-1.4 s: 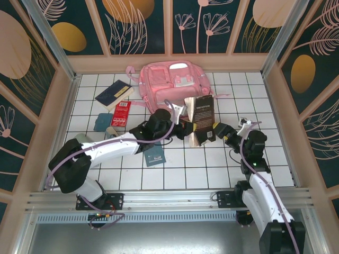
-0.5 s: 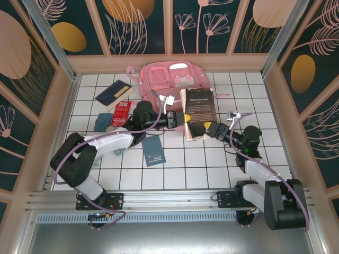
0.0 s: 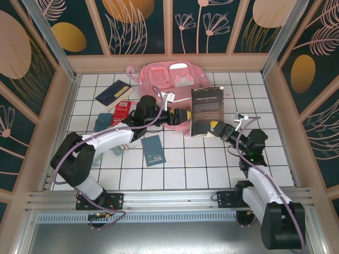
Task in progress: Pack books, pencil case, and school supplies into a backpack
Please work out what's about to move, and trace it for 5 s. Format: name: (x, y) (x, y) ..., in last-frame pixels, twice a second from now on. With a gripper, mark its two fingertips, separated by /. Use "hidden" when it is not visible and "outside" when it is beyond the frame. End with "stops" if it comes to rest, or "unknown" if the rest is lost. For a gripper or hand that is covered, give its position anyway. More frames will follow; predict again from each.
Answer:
dark brown paperback book: (208, 112) (214, 114) (220, 117) (227, 119) (204, 127) (188, 119) hidden hidden hidden hidden hidden
robot's left gripper: (184, 112)/(191, 112) (173, 105)/(182, 107) (179, 114)/(188, 120) (182, 113)/(182, 114) (179, 95)/(180, 95) (180, 95)/(180, 95) (181, 96)/(182, 96) stops
robot's right gripper: (212, 122)/(212, 122) (228, 124)/(228, 125) (229, 127)/(229, 127) (228, 128)/(228, 129) (209, 135)/(209, 135) (194, 124)/(195, 124) (185, 107)/(185, 107) (182, 99)/(182, 100) (179, 96)/(179, 97) (175, 89)/(178, 95) (186, 102)/(191, 109)

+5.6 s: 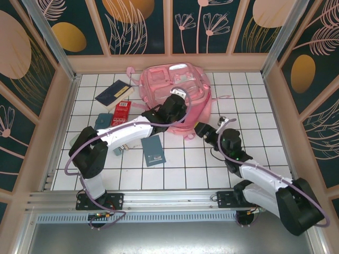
flat red packet: (121, 113) (121, 113) (121, 113) (121, 113) (121, 113) (127, 113) (132, 112) stops
robot's left gripper: (179, 104)/(183, 106) (147, 91)/(167, 90) (104, 88)/(121, 79) (95, 91)/(107, 80) (96, 87)/(107, 76) (100, 97)/(108, 86) (110, 107)/(118, 96) stops
robot's right gripper: (196, 124)/(204, 127) (187, 127)/(200, 128) (173, 125)/(187, 124) (170, 123)/(184, 121) (167, 122)/(180, 120) (166, 123)/(179, 121) (165, 125)/(179, 123) (141, 104)/(150, 102) (127, 95)/(134, 94) (130, 97)/(135, 97) (131, 98)/(135, 98)

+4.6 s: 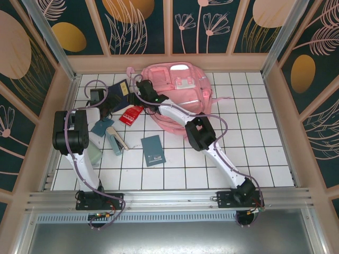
navy book with yellow label: (119, 96) (119, 96) (120, 96) (121, 96) (122, 95) (123, 95) (123, 94) (124, 94) stops
flat red packet: (132, 112) (132, 112) (133, 112) (134, 112) (138, 110) (138, 110) (138, 110) (139, 110) (140, 109) stops
robot's left gripper: (109, 107)/(117, 98) (111, 107)/(118, 98) (110, 107)/(118, 98) (113, 105)/(119, 98) (124, 100)/(129, 95) (111, 107)/(119, 99) (113, 105)/(120, 99) (120, 103)/(125, 98) (121, 104)/(127, 97) (124, 102)/(128, 96) (123, 102)/(129, 96)
robot's right gripper: (130, 97)/(135, 97) (131, 98)/(135, 99) (133, 99)/(133, 99) (134, 99)/(134, 99) (135, 100)/(135, 100) stops

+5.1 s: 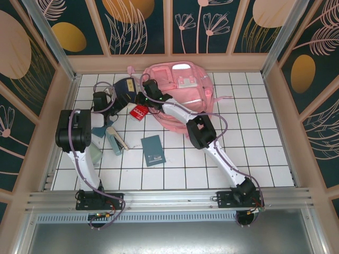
robot's left gripper: (122, 102)/(129, 96) (119, 101)/(126, 94) (113, 104)/(121, 96) (113, 106)/(121, 99) (116, 105)/(123, 98) (120, 102)/(126, 96) (126, 101)/(133, 96) (114, 105)/(123, 98) (116, 105)/(126, 100) (121, 103)/(129, 98) (124, 102)/(131, 97)

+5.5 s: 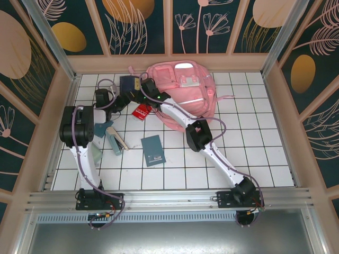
navy book with yellow label: (130, 89) (131, 89) (130, 90) (127, 86) (127, 82) (132, 80) (150, 82) (167, 84) (177, 86) (182, 89) (188, 91)
robot's left gripper: (128, 100)/(134, 94) (128, 97)/(133, 91) (129, 98)/(129, 97) (125, 94)/(126, 94) (126, 91)/(126, 90) (131, 89)/(131, 89) (139, 90)/(139, 89) (157, 92)/(158, 92) (172, 105)/(172, 105) (179, 106)/(179, 105) (180, 106)/(181, 105)
robot's right gripper: (135, 97)/(139, 98) (134, 95)/(141, 96) (131, 99)/(140, 100) (129, 96)/(139, 96) (127, 98)/(139, 95) (131, 96)/(145, 92) (160, 116)/(180, 111) (186, 118)/(202, 119) (191, 110)/(198, 112) (189, 105)/(191, 107) (192, 103)/(193, 103)

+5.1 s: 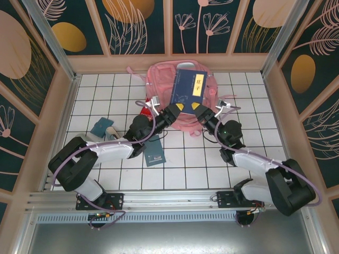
navy book with yellow label: (189, 92) (223, 101) (232, 111) (229, 113) (225, 113) (210, 109) (195, 104) (186, 102) hidden hidden hidden
pink backpack: (182, 95) (182, 95) (182, 95) (182, 95) (182, 96) (181, 97) (180, 99) (179, 101) stops
robot's left gripper: (181, 107)/(183, 104) (183, 97)/(191, 97) (182, 114)/(191, 118) (187, 114)/(193, 119) (189, 115)/(189, 115) (184, 91)/(184, 91) (185, 94)/(185, 94) (186, 96)/(187, 96) (186, 97)/(187, 97) (185, 96)/(186, 97) (186, 100)/(187, 100)
robot's right gripper: (194, 103)/(195, 103) (224, 111)/(225, 111) (233, 121)/(234, 121) (231, 122)/(232, 122) (231, 123)/(231, 123) (216, 130)/(216, 130) (197, 120)/(197, 121) (190, 103)/(191, 103) (183, 94)/(187, 99) (188, 106)/(196, 113) (185, 125)/(196, 126)

